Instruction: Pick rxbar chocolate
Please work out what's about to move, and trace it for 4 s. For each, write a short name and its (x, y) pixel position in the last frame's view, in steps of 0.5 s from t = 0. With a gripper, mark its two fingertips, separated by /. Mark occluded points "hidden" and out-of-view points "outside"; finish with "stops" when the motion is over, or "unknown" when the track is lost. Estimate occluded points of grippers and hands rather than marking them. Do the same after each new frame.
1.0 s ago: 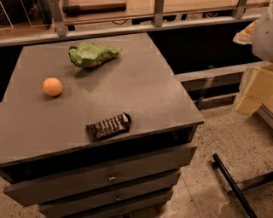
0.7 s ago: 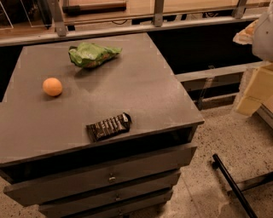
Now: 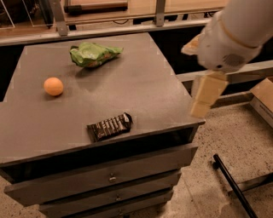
robot gripper: (196, 116)/(183, 51) (154, 129)/(135, 70) (128, 147)/(107, 86) (121, 150)/(102, 92) (119, 149)/(102, 96) (119, 146)/(104, 102) (118, 141)/(108, 115) (117, 138)/(112, 123) (120, 137)/(115, 121)

